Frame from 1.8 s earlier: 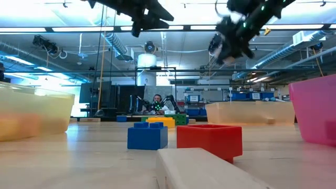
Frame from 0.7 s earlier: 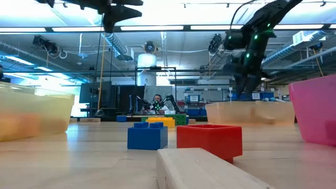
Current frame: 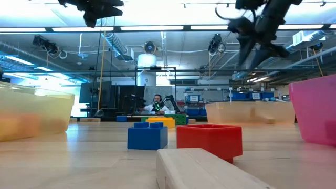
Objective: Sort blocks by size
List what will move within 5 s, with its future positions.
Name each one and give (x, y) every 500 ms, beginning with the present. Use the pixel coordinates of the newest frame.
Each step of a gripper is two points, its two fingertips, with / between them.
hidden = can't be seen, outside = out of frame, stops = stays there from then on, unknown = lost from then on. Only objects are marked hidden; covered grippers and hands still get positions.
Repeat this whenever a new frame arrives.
blue square toy brick: (148, 136) (148, 136) (148, 136) (148, 136) (148, 136) (148, 136) (179, 134) (189, 133) (190, 133) (194, 133) (208, 125)
robot's left gripper: (123, 13)/(123, 5) (119, 15)/(119, 7) (117, 22)/(117, 15) (115, 26)/(114, 19) (113, 28)/(112, 21) (111, 32)/(109, 25) stops
robot's right gripper: (241, 67)/(251, 72) (204, 57)/(212, 65) (171, 42)/(173, 48) (167, 32)/(163, 42) (181, 72)/(165, 81) (156, 129)/(142, 125) (149, 145)/(144, 141) (160, 136)/(157, 135) (167, 125)/(159, 124) (204, 125)/(178, 126) (219, 143)/(191, 139)

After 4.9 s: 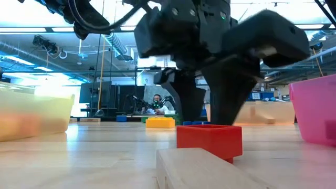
blue square toy brick: (200, 133) (240, 94) (281, 55) (321, 17) (325, 47) (329, 78) (332, 102) stops
robot's left gripper: (110, 33)/(109, 26) (110, 32)/(109, 25) (113, 29)/(111, 21) (112, 29)/(111, 21) (113, 29)/(111, 21) (112, 30)/(110, 22) (113, 27)/(112, 20) (113, 27)/(112, 20) (113, 28)/(112, 20) (116, 33)/(116, 26) (122, 38)/(122, 32)
robot's right gripper: (216, 137)/(189, 134) (206, 142)/(190, 139) (213, 82)/(211, 82) (312, 18)/(318, 28) outside outside (321, 37)/outside (300, 60)/(325, 54) (310, 89)/(323, 82) (327, 96)/(332, 93) outside/(334, 106)

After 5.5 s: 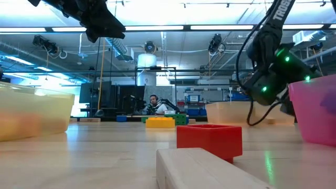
small wooden block: hidden (298, 121) (288, 122) (285, 122) (270, 113) (236, 87) (238, 87) hidden hidden hidden hidden
robot's left gripper: (124, 37)/(125, 31) (126, 34)/(127, 28) (126, 34)/(128, 27) (126, 34)/(127, 27) (126, 34)/(127, 27) (127, 31)/(129, 25) (128, 31)/(129, 24) (128, 29)/(130, 22) (128, 29)/(130, 23) (128, 29)/(130, 22) (126, 36)/(126, 27)
robot's right gripper: outside (323, 128)/(311, 123) (285, 101)/(289, 99) (273, 116)/(293, 113) (280, 132)/(286, 131) (220, 82)/(224, 83) (234, 86)/(237, 87) (253, 109)/(259, 109) (249, 108)/(262, 109) (247, 70)/(260, 74) (243, 51)/(257, 58)

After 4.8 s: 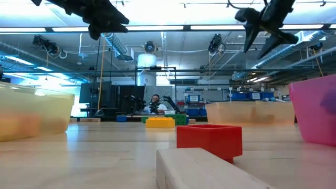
long yellow toy brick: (160, 123) (160, 123) (160, 123) (160, 123) (160, 123) (160, 123) (160, 123) (160, 123) (161, 117) (155, 86) (110, 50)
robot's left gripper: (128, 30)/(129, 23) (126, 38)/(128, 25) (143, 58)/(146, 49) (162, 93)/(159, 92) (169, 119)/(164, 122) (160, 126)/(155, 129) (161, 126)/(158, 130) (162, 127)/(159, 131) (157, 125)/(158, 126) (162, 92)/(164, 90) (113, 52)/(116, 47)
robot's right gripper: (245, 54)/(258, 60) (245, 45)/(258, 53) (255, 58)/(266, 63) (270, 78)/(278, 78) (294, 84)/(302, 88) (301, 83)/(308, 87) (300, 82)/(308, 87) (299, 82)/(307, 87) (298, 81)/(306, 86) (296, 82)/(303, 86) (287, 83)/(295, 87)

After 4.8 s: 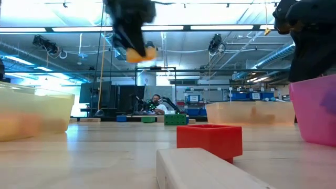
long yellow toy brick: (141, 54) (64, 45) (13, 59) hidden hidden hidden hidden hidden hidden hidden hidden
red square toy brick: (209, 142) (209, 142) (209, 142) (209, 142) (209, 142) (209, 142) (209, 142) (209, 142) (209, 142) (225, 107) (251, 48)
robot's left gripper: (142, 62)/(145, 58) (67, 53)/(70, 47) (9, 67)/(10, 61) outside outside (20, 79)/(5, 72) (45, 57)/(31, 49) (34, 71)/(18, 64) (36, 67)/(17, 59) (39, 65)/(21, 57) (39, 65)/(22, 56)
robot's right gripper: (292, 82)/(300, 87) (276, 84)/(284, 87) (238, 72)/(244, 77) (224, 66)/(230, 74) (222, 68)/(228, 75) (193, 25)/(196, 40) outside/(176, 16) (222, 41)/(189, 59) (232, 126)/(185, 117) (225, 158)/(198, 147) (219, 65)/(217, 67)

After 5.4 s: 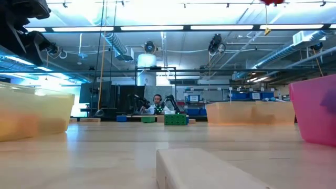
robot's left gripper: (40, 65)/(23, 56) (44, 58)/(27, 46) (44, 58)/(27, 46) (45, 57)/(28, 45) (45, 56)/(28, 45) (51, 59)/(37, 49) (65, 64)/(59, 57) (76, 65)/(76, 59) (80, 64)/(83, 57) stops
robot's right gripper: outside/(273, 6) outside outside outside outside (211, 40)/(233, 55) (177, 58)/(187, 68) (181, 68)/(186, 74) (175, 99)/(178, 101) (179, 115)/(181, 116) (177, 113)/(180, 116)

